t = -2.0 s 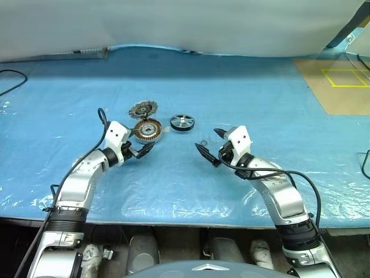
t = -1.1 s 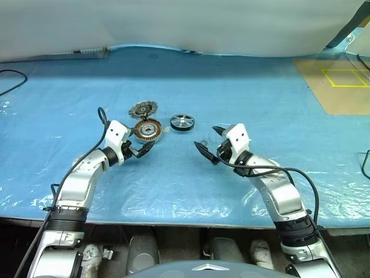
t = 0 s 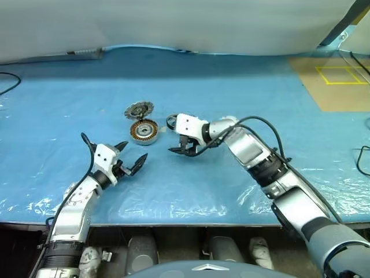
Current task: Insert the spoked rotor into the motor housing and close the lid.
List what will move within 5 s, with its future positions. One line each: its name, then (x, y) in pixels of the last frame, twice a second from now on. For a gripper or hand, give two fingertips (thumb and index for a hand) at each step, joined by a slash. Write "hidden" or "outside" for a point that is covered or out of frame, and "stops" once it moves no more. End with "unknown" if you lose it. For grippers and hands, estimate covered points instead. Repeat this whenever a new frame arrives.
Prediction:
motor housing with copper coils: (145, 132) (143, 132) (141, 132) (143, 132) (149, 130) (156, 134) (165, 140) (172, 147) (171, 151) stops
round circuit board lid: (139, 110) (138, 110) (136, 110) (139, 110) (151, 111) (159, 113) (171, 121) (176, 128) stops
left gripper: (128, 141)/(148, 153) (128, 141)/(148, 153) (126, 144)/(147, 155) (126, 144)/(146, 155) (126, 143)/(147, 154) (127, 142)/(148, 153) (128, 141)/(149, 153) (131, 142)/(150, 153) (134, 138)/(153, 151) stops
right gripper: (168, 149)/(180, 137) (149, 146)/(158, 133) (144, 147)/(148, 133) (146, 142)/(148, 134) (152, 141)/(154, 133) (160, 146)/(162, 137) (171, 152)/(172, 143) (177, 158)/(179, 149) (172, 162)/(176, 146) (189, 161)/(193, 145) (201, 168)/(209, 156)
human hand: outside outside outside outside outside outside outside outside (366, 231)/(354, 214) (278, 175)/(268, 161) (208, 148)/(201, 138)

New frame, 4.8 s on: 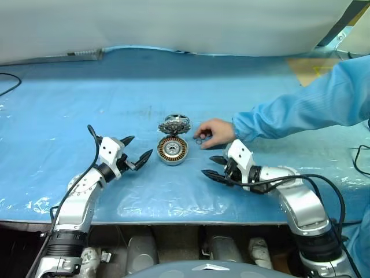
small metal ring washer: (199, 141) (216, 143) (215, 144) (215, 144) (204, 146) (188, 148) (171, 149) stops
left gripper: (135, 136)/(153, 149) (136, 136)/(154, 149) (136, 136)/(154, 149) (135, 136)/(153, 149) (139, 140)/(156, 154) (145, 147)/(161, 162) (150, 153)/(165, 171) stops
right gripper: (201, 171)/(209, 158) (200, 163)/(209, 152) (204, 154)/(212, 147) (208, 145)/(216, 142) (201, 146)/(204, 143) (185, 148)/(188, 144) (169, 150)/(172, 145) (165, 153)/(172, 144) (169, 151)/(174, 144) (171, 147)/(174, 144) (167, 149)/(170, 146)
human hand: (201, 147)/(194, 137) (217, 148)/(212, 140) outside outside outside outside outside outside outside outside outside

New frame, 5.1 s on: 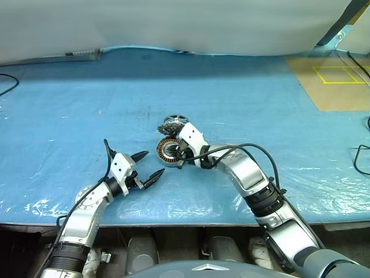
right gripper: (166, 150)/(169, 147) (168, 151)/(170, 148) (169, 151)/(172, 148) (168, 150)/(171, 147) (185, 144)/(188, 141) (198, 131)/(201, 126) (188, 120)/(193, 111) (179, 120)/(183, 112) (180, 122)/(182, 116) (180, 126)/(182, 120) (180, 123)/(183, 119)

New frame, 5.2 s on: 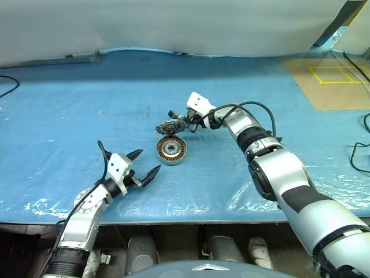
spoked rotor: (179, 118) (186, 118) (202, 120) (215, 144) (208, 147) (204, 147) (208, 147) (212, 142) (213, 116) (190, 75) (180, 51)
left gripper: (143, 149)/(161, 164) (144, 148)/(161, 163) (145, 148)/(162, 163) (146, 148)/(162, 164) (147, 148)/(163, 165) (147, 149)/(164, 165) (147, 150)/(163, 165) (147, 148)/(164, 163) (152, 135)/(168, 148) (160, 117)/(172, 127) (151, 94)/(160, 104)
right gripper: (181, 120)/(183, 117) (188, 122)/(190, 119) (205, 124)/(208, 120) (214, 151)/(217, 146) (213, 153)/(216, 144) (211, 153)/(214, 142) (206, 155)/(210, 147) (204, 151)/(207, 145) (204, 120)/(209, 116) (188, 69)/(192, 64) (184, 32)/(190, 27)

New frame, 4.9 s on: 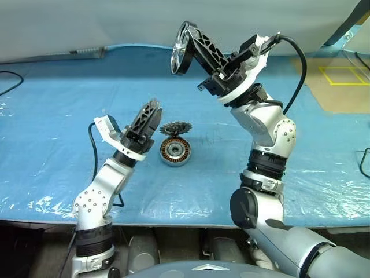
spoked rotor: (182, 49) (170, 60) (164, 66) (161, 70) (157, 74) (138, 81) (123, 111) (137, 131) (134, 139) (134, 142) (132, 143)
left gripper: (155, 98)/(161, 108) (136, 75)/(157, 92) (150, 65)/(172, 83) (150, 66)/(164, 79) (144, 71)/(153, 79) (126, 78)/(130, 84) (114, 107)/(117, 112) (129, 127)/(131, 132) (129, 141)/(127, 144) (110, 132)/(128, 134) (132, 127)/(140, 137)
right gripper: (186, 31)/(192, 25) (174, 38)/(180, 35) (166, 45)/(172, 42) (173, 67)/(176, 63) (181, 92)/(180, 88) (181, 126)/(195, 117) (187, 146)/(202, 128) (190, 147)/(207, 128) (189, 147)/(205, 130) (189, 149)/(205, 133) (188, 149)/(205, 133)

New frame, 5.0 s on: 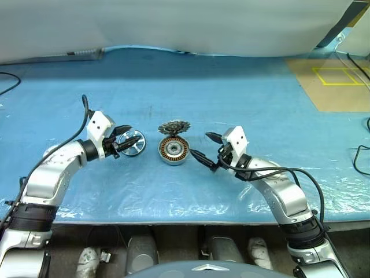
spoked rotor: (132, 143) (132, 143) (134, 142) (134, 142) (136, 141) (137, 141) (152, 152) (184, 150) (175, 145) (172, 145) (175, 149)
left gripper: (132, 127)/(140, 137) (129, 129)/(132, 141) (132, 133)/(132, 146) (134, 135)/(133, 149) (136, 134)/(134, 147) (137, 133)/(136, 145) (153, 146)/(150, 156) (185, 143)/(183, 153) (175, 139)/(173, 149) (172, 139)/(171, 149) (174, 142)/(173, 159)
right gripper: (188, 149)/(205, 133) (188, 148)/(205, 133) (189, 147)/(205, 132) (189, 151)/(206, 136) (187, 167)/(200, 147) (187, 174)/(198, 152) (187, 176)/(199, 154) stops

